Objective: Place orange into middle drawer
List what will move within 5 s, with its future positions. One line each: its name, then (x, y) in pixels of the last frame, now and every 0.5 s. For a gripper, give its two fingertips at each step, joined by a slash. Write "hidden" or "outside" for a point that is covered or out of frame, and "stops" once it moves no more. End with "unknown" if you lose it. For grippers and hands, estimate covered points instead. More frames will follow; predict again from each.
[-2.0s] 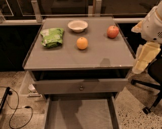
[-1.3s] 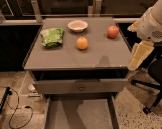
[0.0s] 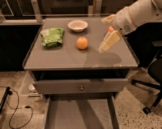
robot gripper with yellow fingers: (100, 51)/(102, 21) (93, 51)/(95, 24) (89, 51)/(91, 26) (86, 51)/(89, 28) (83, 52)/(87, 31) (82, 52)/(86, 32) (81, 50)/(84, 35) (80, 48)/(82, 37) (80, 47)/(82, 37) (81, 47)/(83, 37) (82, 48)/(84, 37)

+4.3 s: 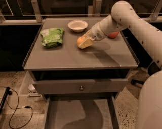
orange: (83, 42) (84, 43) (88, 44) (93, 50) (96, 61) (99, 72) (97, 83) (94, 91) (93, 97) (89, 109) (87, 117)
robot gripper with yellow fingers: (80, 47)/(83, 37) (82, 48)/(83, 37) (86, 50)/(87, 38) (90, 56)/(92, 42) (93, 68)/(95, 53) (96, 80)/(97, 64) (94, 91)/(96, 74) (91, 98)/(93, 83) (89, 104)/(92, 89) (86, 116)/(89, 102) (84, 123)/(87, 110)

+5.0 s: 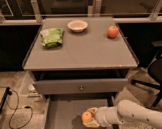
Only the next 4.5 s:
orange: (87, 117) (91, 117) (94, 115) (94, 114) (95, 111) (93, 111) (91, 111) (91, 111) (91, 112) (92, 114)
robot gripper with yellow fingers: (84, 123)/(87, 110) (88, 122)/(91, 110) (91, 121)/(94, 109) (91, 119)/(95, 108) (92, 116)/(96, 105) (91, 116)/(94, 106) (88, 116)/(91, 106) (88, 117)/(91, 106) (89, 117)/(91, 106) (90, 125)/(93, 104)

